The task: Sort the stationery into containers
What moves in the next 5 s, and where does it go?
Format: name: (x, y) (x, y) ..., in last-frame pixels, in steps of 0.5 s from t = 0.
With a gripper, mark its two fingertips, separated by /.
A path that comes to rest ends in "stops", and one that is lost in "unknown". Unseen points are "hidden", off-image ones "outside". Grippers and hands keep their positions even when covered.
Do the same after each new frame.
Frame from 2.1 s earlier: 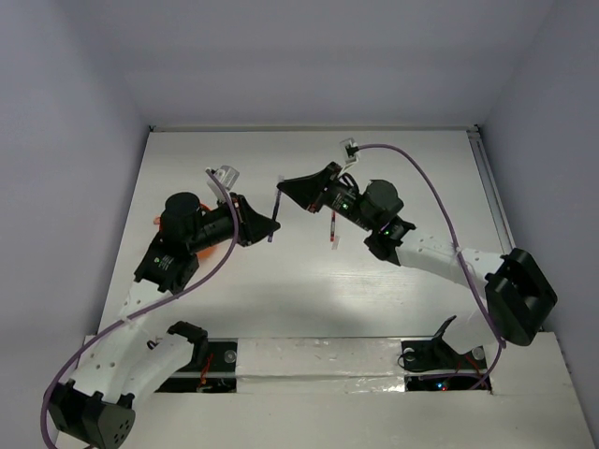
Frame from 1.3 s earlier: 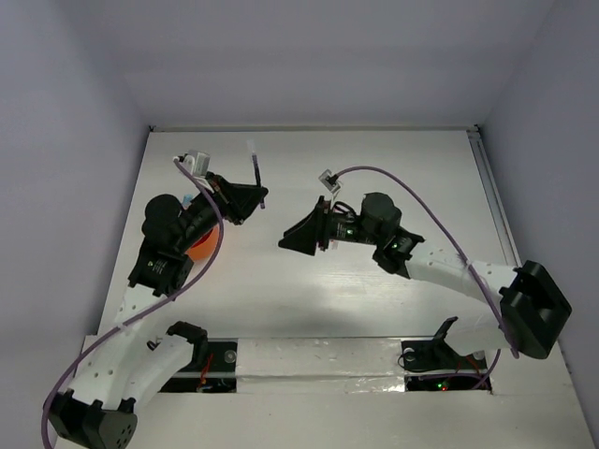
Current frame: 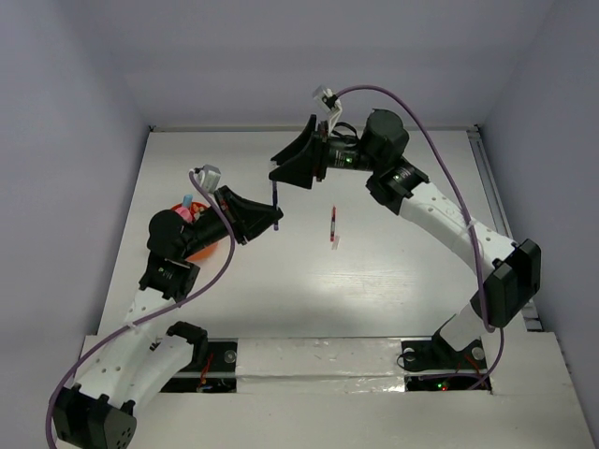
blue pen: (275, 200) (276, 200) (275, 198) (286, 201) (282, 204) (261, 211) (223, 215) hidden hidden (207, 217) hidden
clear cap of blue pen: (273, 170) (274, 170) (274, 169) (289, 172) (287, 176) (261, 185) (213, 190) (202, 190) hidden (207, 198) hidden
robot's left gripper: (281, 209)/(281, 211) (281, 209)/(282, 210) (281, 208)/(282, 209) (291, 209)/(292, 210) (288, 202)/(290, 205) (210, 180)/(244, 199) (188, 184)/(226, 190) (189, 185)/(227, 191) (192, 184)/(229, 192) (196, 185)/(233, 194) (233, 188)/(264, 201)
robot's right gripper: (269, 174)/(271, 160) (262, 174)/(263, 168) (262, 172)/(263, 170) (278, 179)/(279, 177) (281, 180)/(282, 178) (251, 188)/(253, 187) (197, 191)/(199, 190) (195, 191)/(198, 190) (186, 202)/(201, 193) (239, 187)/(239, 186) (326, 202)/(339, 201)

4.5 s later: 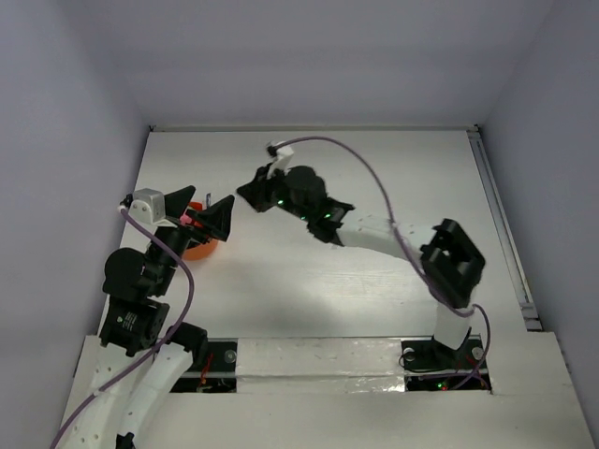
red pen: hidden (332, 224) (332, 224) (331, 222) (311, 212) (307, 204) (284, 199) (275, 198) (270, 194) (261, 192) (255, 192)
clear cap of red pen: (336, 242) (336, 242) (336, 242) (352, 245) stops
robot's left gripper: (196, 185)/(233, 194) (233, 188)/(264, 201) (246, 194)/(274, 206) (248, 195)/(276, 206) (248, 196)/(276, 205) (263, 200)/(278, 206) (277, 205)/(286, 209) (281, 205)/(287, 207) (282, 205)/(283, 206) (271, 203)/(272, 204) (263, 202)/(265, 203)
robot's right gripper: (239, 186)/(240, 186) (326, 202)/(339, 202) (330, 211)/(336, 210) (328, 210)/(329, 210) (307, 199)/(308, 199) (303, 188)/(303, 188) (278, 181)/(279, 181) (273, 178)/(274, 178) (275, 174)/(276, 174) (322, 191)/(329, 189) (339, 251)/(359, 253)

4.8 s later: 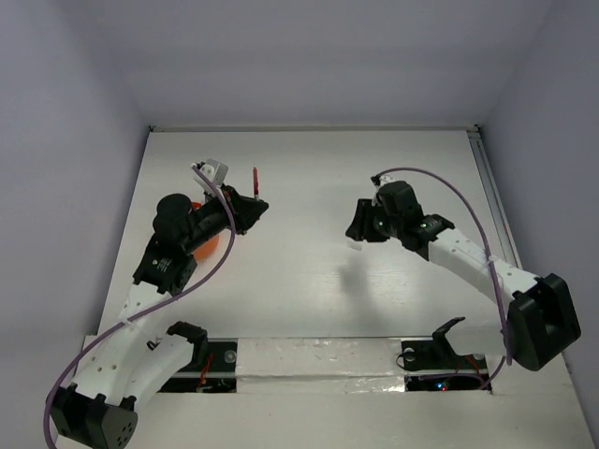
red pen: (256, 192) (254, 193) (254, 193) (254, 194) (254, 195) (256, 196) (263, 198) (273, 199) (278, 200) stops
clear cap of red pen: (355, 246) (355, 246) (355, 246) (355, 246) (355, 246) (353, 244) (343, 225) (318, 180) (294, 159) (283, 162) (281, 165)
robot's left gripper: (265, 202)/(266, 203) (262, 202)/(264, 203) (262, 203)/(264, 204) (262, 203)/(264, 204) (262, 205)/(264, 206) (266, 207)/(267, 208) (269, 208)/(271, 209) (281, 210)/(283, 211) (286, 212)/(287, 213) stops
robot's right gripper: (345, 232)/(356, 232) (335, 256)/(355, 259) (341, 242)/(363, 245) (345, 236)/(357, 237) (349, 235)/(358, 235) (348, 236)/(356, 235) (351, 237)/(351, 237) (320, 158)/(320, 158) (296, 146)/(296, 146) (285, 152)/(285, 152) (284, 153)/(284, 153)

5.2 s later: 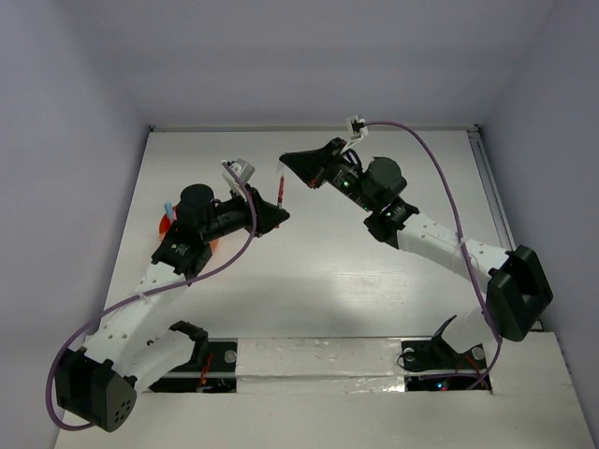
red pen: (280, 201) (280, 201) (279, 200) (278, 200) (276, 199) (278, 199) (282, 201) (283, 202) (287, 204) (294, 203) (299, 204)
clear cap of red pen: (281, 165) (281, 165) (280, 165) (279, 168) (278, 170) (279, 169) (283, 170) (285, 171) (291, 173) (301, 171) (309, 173)
robot's left gripper: (288, 212)/(289, 213) (287, 212)/(289, 213) (287, 211)/(288, 212) (285, 209)/(286, 210) (285, 212)/(286, 213) (286, 210)/(287, 211) (291, 212)/(292, 214) (292, 213)/(294, 214) (292, 213)/(293, 214) (302, 211)/(303, 212) (307, 211)/(308, 211)
robot's right gripper: (284, 153)/(284, 153) (284, 153)/(284, 153) (284, 152)/(284, 152) (280, 162)/(281, 162) (281, 178)/(287, 174) (294, 183)/(304, 166) (272, 173)/(278, 161) (272, 172)/(275, 166) (275, 173)/(275, 171) (289, 173)/(290, 172) (296, 173)/(298, 171)

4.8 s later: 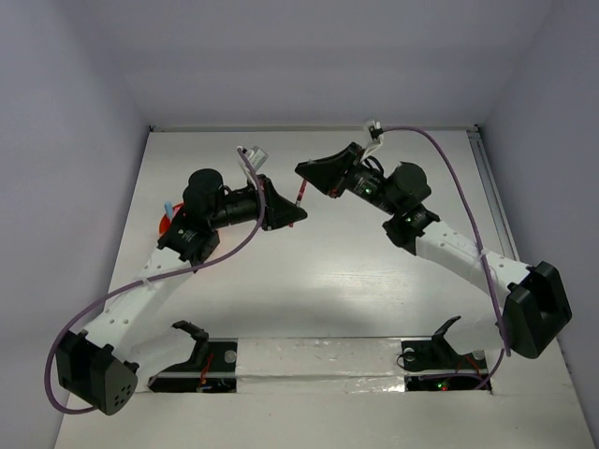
red pen: (299, 200) (299, 209) (295, 210) (298, 234) (302, 303) (300, 340) (299, 341) (299, 341) (301, 340) (305, 325) (291, 242)
clear cap of red pen: (308, 168) (310, 179) (306, 181) (303, 198) (294, 211) (305, 239) (318, 253) stops
robot's left gripper: (305, 210)/(306, 210) (304, 218)/(305, 219) (300, 219)/(302, 220) (300, 212)/(302, 213) (249, 167)/(269, 177) (247, 186)/(265, 191) (244, 197)/(273, 206) (235, 204)/(266, 213) (225, 202)/(258, 209) (225, 202)/(255, 209) (257, 211)/(273, 218)
robot's right gripper: (295, 171)/(296, 170) (295, 182)/(296, 181) (291, 185)/(292, 184) (295, 184)/(296, 183) (290, 215)/(291, 215) (298, 230)/(300, 229) (321, 258)/(328, 257) (312, 265)/(327, 258) (286, 327)/(297, 317) (295, 322)/(295, 322) (294, 212)/(294, 212)

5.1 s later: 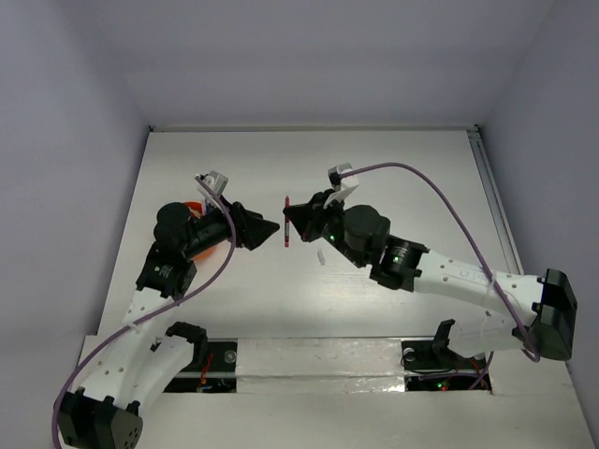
red pen: (286, 221) (272, 216) (266, 214) (261, 213) (259, 212) (258, 212) (258, 212) (258, 212) (264, 218) (287, 237) (292, 237)
clear cap of red pen: (321, 256) (321, 256) (321, 256) (321, 256) (321, 256) (321, 256) (321, 256) (320, 256) hidden (305, 186) (296, 190)
robot's left gripper: (263, 215)/(278, 224) (272, 218)/(278, 225) (272, 219)/(273, 220) (266, 217)/(267, 218) (264, 217)/(265, 218) (264, 217)/(265, 218) (263, 217)/(265, 218) (263, 217)/(265, 218) (266, 217)/(267, 218) (298, 248)/(299, 249) (297, 242)/(298, 242)
robot's right gripper: (288, 205)/(288, 205) (269, 199)/(269, 199) (268, 199)/(275, 195) (315, 204)/(315, 204) (319, 251)/(335, 243) (318, 251)/(329, 247) (314, 245)/(327, 241) (314, 252)/(319, 251) (319, 247)/(323, 246) (307, 182)/(310, 181) (296, 183)/(298, 182)

